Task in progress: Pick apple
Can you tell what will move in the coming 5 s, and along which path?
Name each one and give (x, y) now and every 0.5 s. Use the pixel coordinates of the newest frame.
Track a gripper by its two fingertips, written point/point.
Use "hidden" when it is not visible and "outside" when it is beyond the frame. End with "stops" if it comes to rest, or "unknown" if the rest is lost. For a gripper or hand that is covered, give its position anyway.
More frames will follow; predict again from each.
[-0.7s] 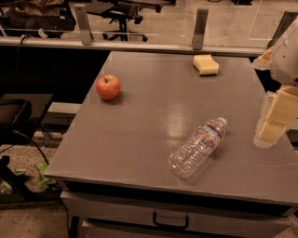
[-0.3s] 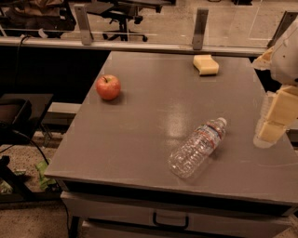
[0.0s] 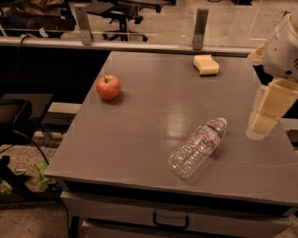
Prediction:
red apple: (109, 87) (109, 87) (109, 87) (109, 87) (109, 87) (109, 87) (109, 87) (109, 87) (109, 87) (108, 89) (112, 79)
robot gripper: (254, 137)/(253, 121) (225, 119)/(225, 106) (193, 108)/(195, 96) (160, 101)/(162, 90) (134, 98)/(137, 87) (117, 101)/(120, 89) (106, 104)/(109, 91) (100, 106)/(102, 92) (98, 108)/(96, 93) (102, 100)/(106, 89) (107, 90)/(111, 80)

